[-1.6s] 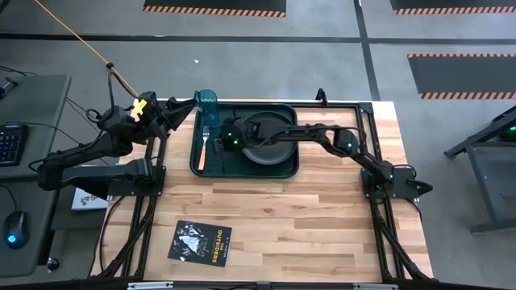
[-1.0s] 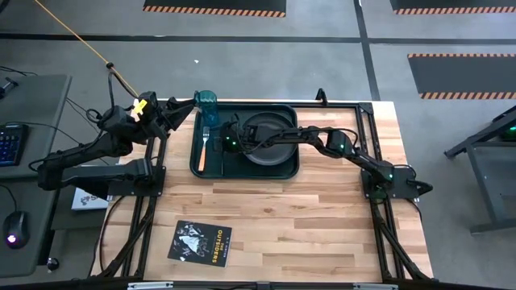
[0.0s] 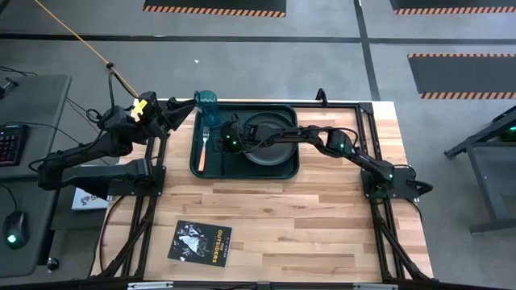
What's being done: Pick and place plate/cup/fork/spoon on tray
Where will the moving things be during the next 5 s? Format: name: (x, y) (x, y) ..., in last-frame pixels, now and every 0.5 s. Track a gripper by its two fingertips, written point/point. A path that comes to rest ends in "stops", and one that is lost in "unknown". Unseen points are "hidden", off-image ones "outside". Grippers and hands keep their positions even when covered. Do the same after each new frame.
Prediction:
robot's left gripper: (196, 100)/(193, 105) (196, 100)/(193, 105) (203, 107)/(201, 112) (220, 130)/(224, 137) (231, 155)/(231, 155) (227, 158)/(227, 158) (221, 155)/(221, 155) (217, 151)/(217, 151) (215, 149)/(215, 149) (216, 160)/(216, 160) (213, 169)/(213, 169)
robot's right gripper: (220, 150)/(224, 151) (216, 144)/(216, 144) (253, 147)/(253, 147) (293, 145)/(293, 145) (303, 149)/(303, 149) stops

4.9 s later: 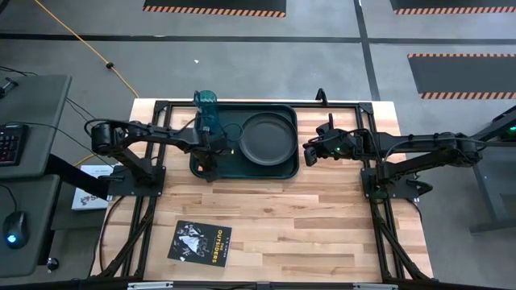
robot's left gripper: (212, 169)/(212, 169) (211, 169)/(211, 169) (216, 158)/(216, 158) (219, 124)/(219, 124) (219, 124)/(219, 124) (216, 136)/(216, 136) (209, 143)/(209, 143) (206, 146)/(206, 146) stops
robot's right gripper: (303, 146)/(303, 146) (303, 146)/(303, 146) (303, 146)/(303, 146) (300, 142)/(300, 142) (299, 142)/(299, 142) (297, 151)/(297, 151) (297, 150)/(297, 150) (295, 150)/(295, 150) (295, 152)/(295, 152) (296, 161)/(296, 161) (312, 157)/(312, 157)

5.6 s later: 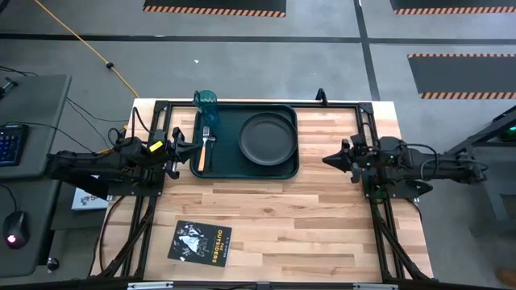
robot's left gripper: (202, 146)/(202, 146) (202, 147)/(202, 147) (203, 155)/(203, 155) (207, 156)/(207, 156) (207, 157)/(207, 157) (207, 162)/(207, 162) stops
robot's right gripper: (323, 160)/(323, 160) (328, 151)/(328, 151) (325, 150)/(325, 150) (327, 149)/(327, 149) (322, 163)/(322, 163) (322, 167)/(322, 167) stops

